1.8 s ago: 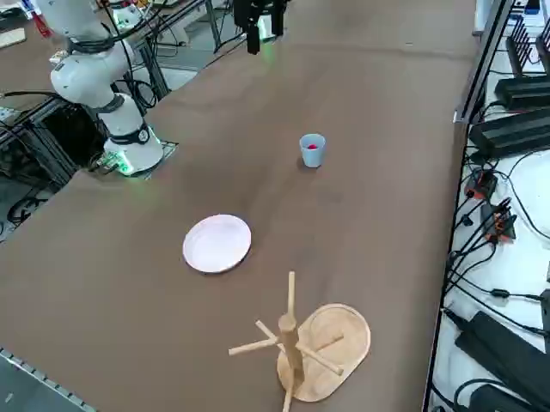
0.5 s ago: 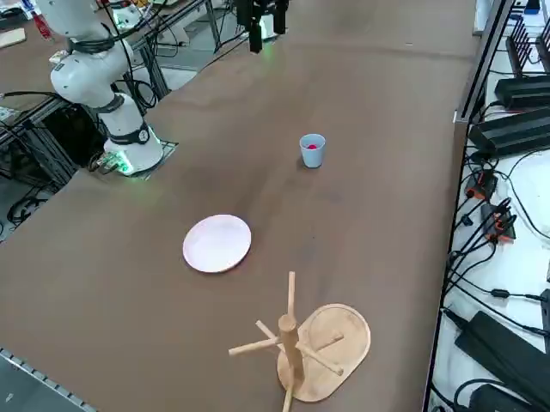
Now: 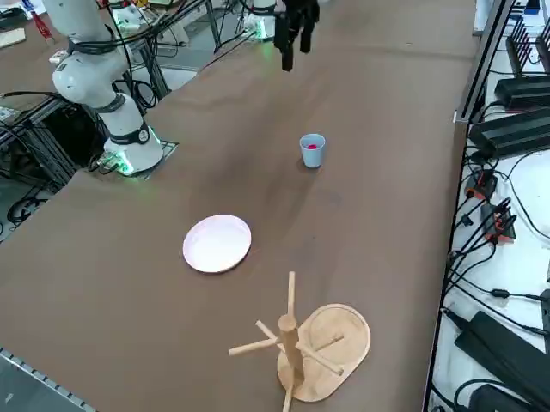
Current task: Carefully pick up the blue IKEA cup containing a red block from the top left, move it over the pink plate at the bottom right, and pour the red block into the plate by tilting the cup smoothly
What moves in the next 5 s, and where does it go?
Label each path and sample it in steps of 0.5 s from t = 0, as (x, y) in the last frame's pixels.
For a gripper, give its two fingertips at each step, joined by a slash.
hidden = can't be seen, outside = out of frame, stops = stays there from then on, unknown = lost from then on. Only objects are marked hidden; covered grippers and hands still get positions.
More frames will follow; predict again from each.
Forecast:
gripper: (287, 69)/(305, 52) (306, 100)/(322, 82) (312, 106)/(327, 91) (318, 126)/(333, 110) (313, 135)/(328, 120) (311, 136)/(325, 121) (312, 134)/(325, 119) (311, 140)/(324, 125) (312, 142)/(324, 127) (311, 146)/(324, 131) (313, 147)/(322, 136)

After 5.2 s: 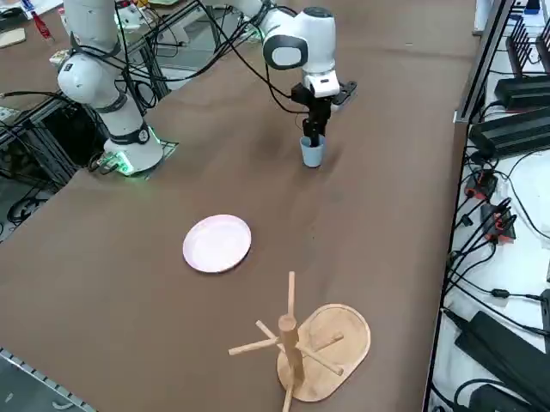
blue cup: (313, 150) (312, 151) (309, 150) (304, 145) (297, 140) (290, 132) (267, 152) (244, 173) (236, 177) (228, 182) (223, 186)
red block: (312, 152) (313, 153) (310, 152) (305, 148) (299, 142) (292, 134) (269, 154) (247, 173) (238, 179) (230, 184) (224, 188)
gripper: (315, 146)/(321, 139) (318, 145)/(318, 144) (318, 145)/(318, 144) (309, 143)/(310, 143) (306, 129)/(306, 128) (297, 124)/(297, 123) (273, 142)/(273, 142) (251, 163)/(252, 162) (237, 174)/(237, 173) (233, 171)/(233, 170) (219, 181)/(219, 180)

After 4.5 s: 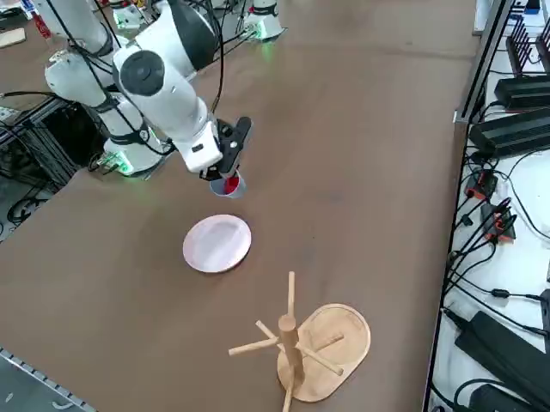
blue cup: (228, 182) (223, 186) (217, 190) (212, 194) (214, 193) (214, 192) (212, 185) (211, 183) (210, 180) (221, 198) (241, 198)
red block: (230, 184) (224, 188) (218, 192) (212, 197) (213, 197) (213, 196) (211, 193) (202, 214) (194, 234) (201, 236) hidden
gripper: (233, 171)/(233, 170) (219, 181)/(219, 180) (219, 181)/(219, 180) (212, 183)/(212, 182) (210, 186)/(210, 185) (211, 185)/(211, 184) (206, 179)/(205, 178) (203, 180)/(203, 179) (202, 177)/(201, 176) (216, 192)/(216, 191) (241, 191)/(242, 190)

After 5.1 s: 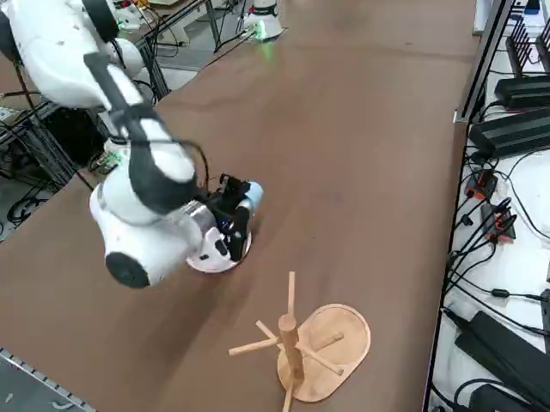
blue cup: (247, 198) (258, 185) (269, 172) (280, 159) (299, 136) (310, 130) (315, 138) (320, 147) (323, 151) stops
gripper: (246, 189)/(246, 188) (265, 177)/(266, 176) (275, 166)/(275, 165) (288, 149)/(289, 148) (305, 123)/(306, 122) (325, 127)/(326, 127) (330, 140)/(331, 139) (332, 144)/(333, 144) (331, 146)/(334, 145) (328, 147)/(337, 144) (333, 146)/(345, 140)

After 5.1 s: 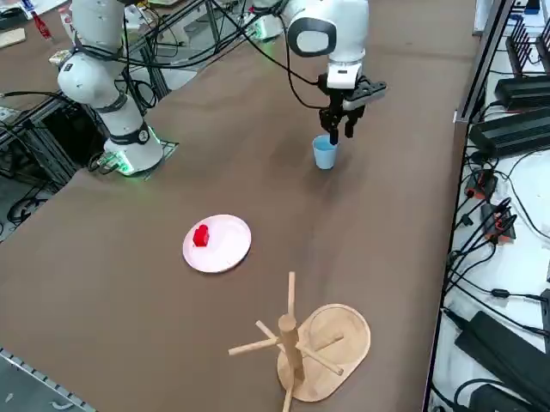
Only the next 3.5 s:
gripper: (334, 144)/(348, 138) (334, 131)/(356, 119) (315, 114)/(332, 95) (285, 77)/(306, 58) (265, 62)/(290, 42) (258, 56)/(283, 38) (257, 50)/(282, 33) (257, 51)/(281, 34)

